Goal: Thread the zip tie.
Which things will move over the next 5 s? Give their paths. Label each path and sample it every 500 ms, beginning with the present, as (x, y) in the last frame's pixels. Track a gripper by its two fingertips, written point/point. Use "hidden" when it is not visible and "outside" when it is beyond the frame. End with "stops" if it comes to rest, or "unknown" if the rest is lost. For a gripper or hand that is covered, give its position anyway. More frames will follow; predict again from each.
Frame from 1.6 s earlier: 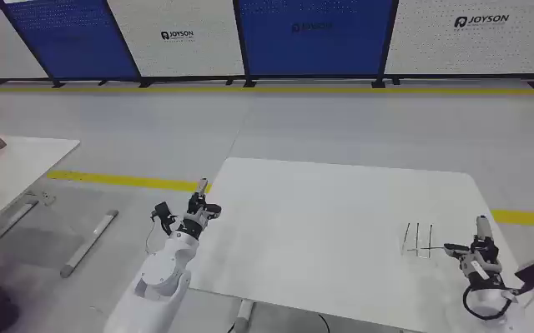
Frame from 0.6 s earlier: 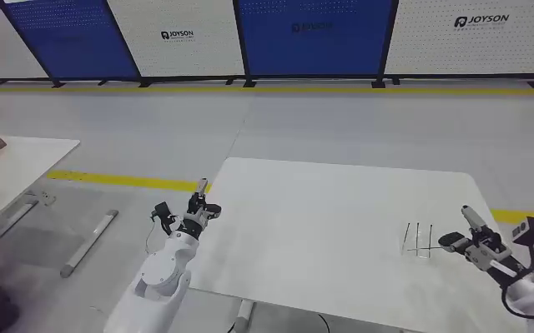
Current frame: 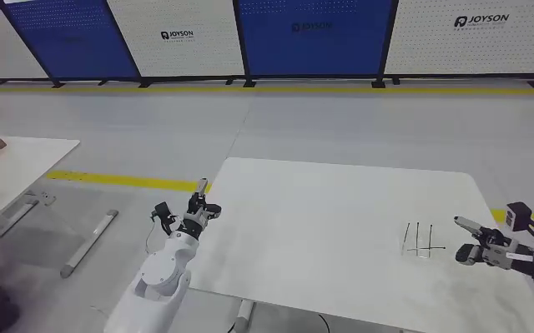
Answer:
black zip tie: (426, 249) (426, 249) (426, 249) (426, 249) (426, 249) (426, 249) (426, 249) (426, 249) (426, 249) (426, 249) (436, 243)
robot's right gripper: (457, 218)/(457, 253) (458, 222)/(461, 257) (456, 228)/(466, 261) (436, 225)/(458, 256) (438, 231)/(452, 254) (437, 234)/(455, 256) (432, 234)/(448, 254) (432, 238)/(443, 252) (436, 240)/(443, 251) (438, 246)/(439, 247) (446, 240)/(446, 240)

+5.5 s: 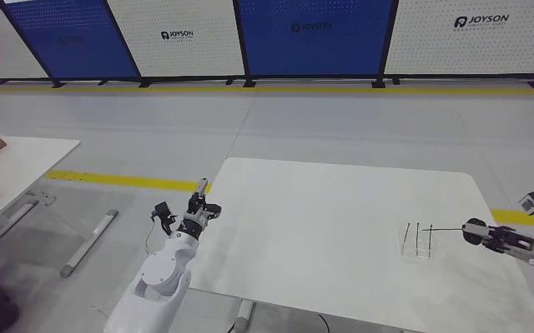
black zip tie: (446, 229) (406, 226) (390, 223) (375, 221) (360, 219) (339, 220) (329, 217) (327, 216) (326, 217) stops
robot's left gripper: (215, 205)/(204, 176) (215, 205)/(204, 176) (216, 204)/(205, 176) (270, 212)/(271, 186) (283, 216)/(280, 189) (313, 236)/(314, 209) (328, 234)/(327, 209) (326, 230)/(326, 205) (330, 223)/(330, 207) (333, 216)/(333, 216) (329, 216)/(329, 215)
robot's right gripper: (462, 227)/(462, 227) (422, 224)/(421, 224) (385, 227)/(384, 227) (385, 227)/(384, 227) (374, 218)/(374, 218) (347, 219)/(347, 220) (338, 217)/(338, 217) (339, 217)/(339, 217) (339, 217)/(339, 217) (339, 217)/(339, 217) (347, 212)/(345, 219)

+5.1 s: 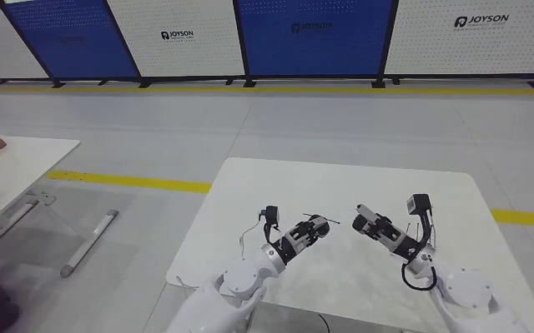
black zip tie: (321, 218) (323, 224) (325, 229) (324, 225) (323, 218) (322, 215) (322, 216) (321, 219) stops
robot's left gripper: (327, 217)/(327, 216) (330, 225)/(330, 225) (331, 229)/(331, 229) (331, 226)/(331, 225) (334, 210)/(334, 210) (320, 216)/(320, 216) (330, 214)/(330, 214) (323, 217)/(323, 217) (326, 221)/(326, 220) stops
robot's right gripper: (359, 207)/(355, 218) (376, 205)/(367, 220) (385, 214)/(388, 224) (385, 214)/(388, 224) (385, 214)/(388, 224) (385, 214)/(388, 224) (385, 214)/(388, 224) (385, 214)/(388, 224) (385, 214)/(388, 224) (405, 235)/(435, 220) (401, 233)/(439, 220)

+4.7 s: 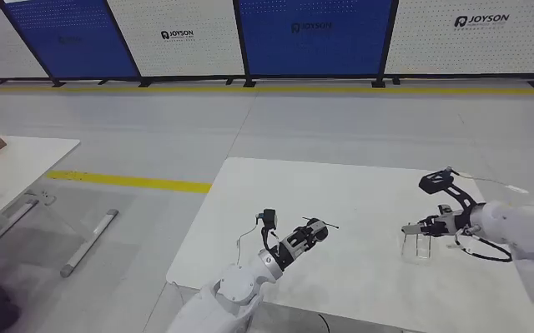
black zip tie: (417, 239) (417, 239) (417, 239) (417, 239) (417, 239) (417, 239) (417, 239) (417, 239) (417, 238) (419, 232) (425, 225)
robot's right gripper: (403, 232)/(441, 217) (391, 235)/(430, 236) (388, 229)/(430, 236) (398, 225)/(448, 234) (398, 228)/(447, 238) (404, 230)/(440, 238) (406, 235)/(434, 242) (405, 237)/(428, 243) (406, 237)/(424, 242) (416, 235)/(417, 235) (426, 217)/(426, 218)

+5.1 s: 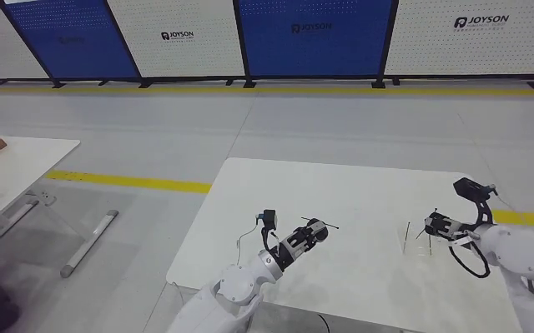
black zip tie: (426, 224) (416, 209) (410, 206) (404, 204) (399, 203) (394, 202) (386, 203) (379, 204) (372, 208) (365, 211) (360, 211)
robot's right gripper: (425, 221)/(425, 221) (415, 206)/(415, 206) (403, 201)/(403, 201) (403, 201)/(403, 201) (403, 201)/(403, 201) (391, 198)/(391, 198) (384, 200)/(384, 200) (378, 199)/(378, 199) (366, 205)/(366, 205) (364, 206)/(364, 207) (359, 206)/(359, 206)

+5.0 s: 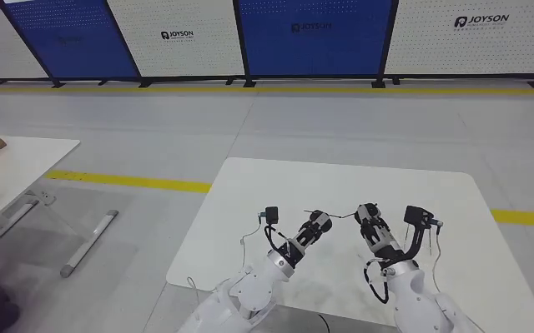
black zip tie: (360, 211) (359, 211) (360, 209) (356, 211) (355, 211) (350, 214) (348, 215) (353, 217) (356, 220) stops
robot's right gripper: (359, 206)/(359, 206) (359, 205)/(359, 205) (360, 204)/(360, 204) (356, 205)/(357, 205) (354, 206)/(354, 206) (351, 207)/(352, 207) (346, 209)/(346, 209) (348, 207)/(352, 210) (347, 209)/(356, 215) (344, 216)/(354, 220) (349, 217)/(349, 218)

